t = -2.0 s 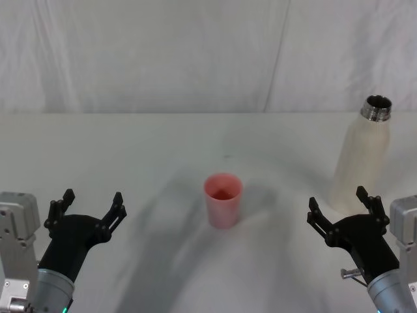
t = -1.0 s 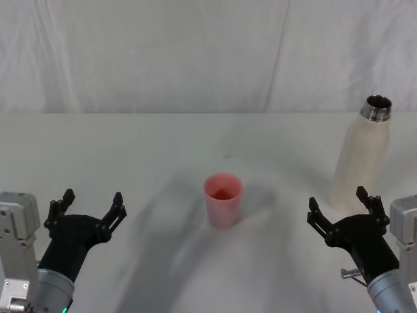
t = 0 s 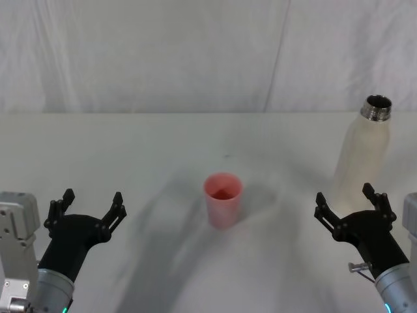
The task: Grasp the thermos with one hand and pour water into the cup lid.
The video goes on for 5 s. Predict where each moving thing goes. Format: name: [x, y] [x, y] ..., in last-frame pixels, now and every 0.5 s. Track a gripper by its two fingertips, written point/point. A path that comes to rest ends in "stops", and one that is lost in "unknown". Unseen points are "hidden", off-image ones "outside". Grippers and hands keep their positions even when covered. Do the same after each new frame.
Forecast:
robot's right gripper: [320, 194]/[364, 187] [327, 184]/[371, 178] [344, 174]/[388, 170] [346, 167]/[389, 162] [346, 162]/[388, 158] [344, 157]/[386, 151] [341, 153]/[382, 148] [340, 149]/[380, 143] [338, 148]/[378, 142] [339, 148]/[377, 142] [342, 149]/[382, 141]

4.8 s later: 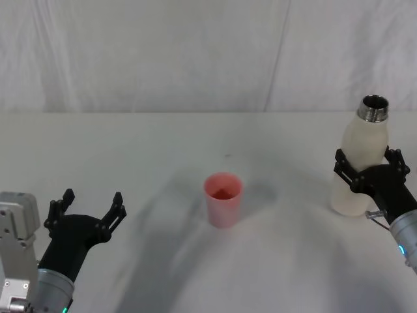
cream thermos bottle: [360, 158] [360, 151] [359, 144] [351, 138] [329, 140] [311, 146] [300, 151] [290, 156] [283, 159] stops
robot's right gripper: [339, 150]/[378, 144] [345, 146]/[386, 137] [343, 137]/[386, 125] [327, 140]/[369, 120] [304, 144]/[342, 119] [287, 161]/[316, 129] [273, 173]/[296, 138] [267, 171]/[287, 135] [262, 176]/[276, 139] stops

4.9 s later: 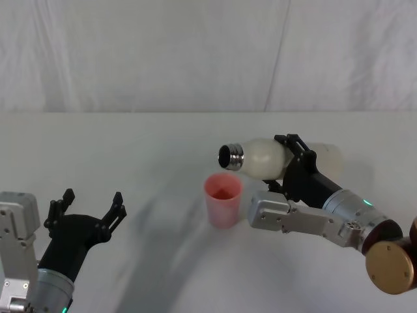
cream thermos bottle: [283, 159] [286, 156] [289, 152] [291, 150] [292, 152] [292, 153] [293, 151] stops
robot's right gripper: [262, 176]/[276, 139] [262, 174]/[275, 137] [266, 169]/[278, 134] [271, 166]/[279, 130] [273, 171]/[278, 135] [274, 173]/[277, 138] [275, 171]/[276, 136] stops

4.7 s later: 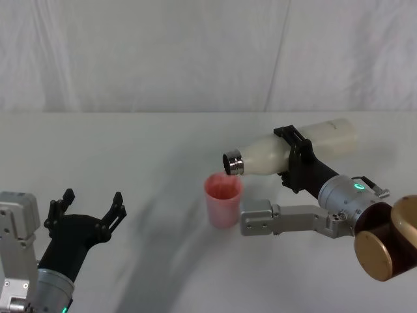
cream thermos bottle: [293, 147] [292, 149] [293, 150] [293, 149] [294, 145] [300, 144] [308, 145] [313, 145] [312, 145] [320, 143] [330, 142]
robot's right gripper: [275, 168]/[276, 132] [273, 168]/[279, 132] [271, 165]/[284, 129] [270, 161]/[287, 125] [270, 157]/[290, 122] [278, 152]/[302, 119] [283, 155]/[313, 124] [289, 151]/[324, 125] [288, 152]/[323, 125] [297, 142]/[335, 120] [306, 143]/[345, 124]

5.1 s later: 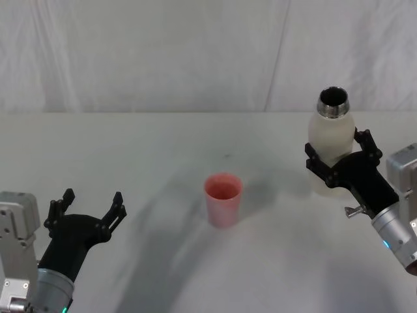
cream thermos bottle: [332, 143] [336, 154] [334, 158] [334, 159] [335, 158] [336, 159] [336, 160] stops
robot's right gripper: [308, 144]/[346, 126] [313, 153]/[350, 138] [313, 155]/[349, 142] [314, 156]/[349, 143] [314, 154]/[350, 142] [315, 154]/[351, 143] [315, 156]/[351, 144] [315, 156]/[352, 143] [314, 158]/[352, 144] [317, 160]/[355, 146] [321, 162]/[359, 149]

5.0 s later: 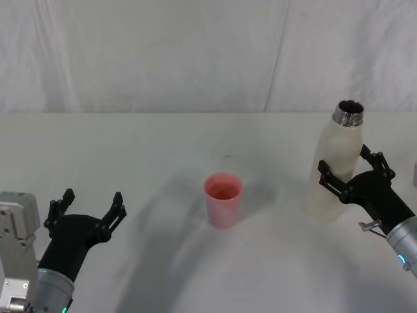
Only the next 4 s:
robot's right gripper: [321, 162]/[359, 149] [322, 165]/[360, 152] [322, 170]/[361, 157] [326, 182]/[365, 169] [318, 197]/[356, 183] [304, 209]/[341, 194] [295, 213]/[331, 197] stops

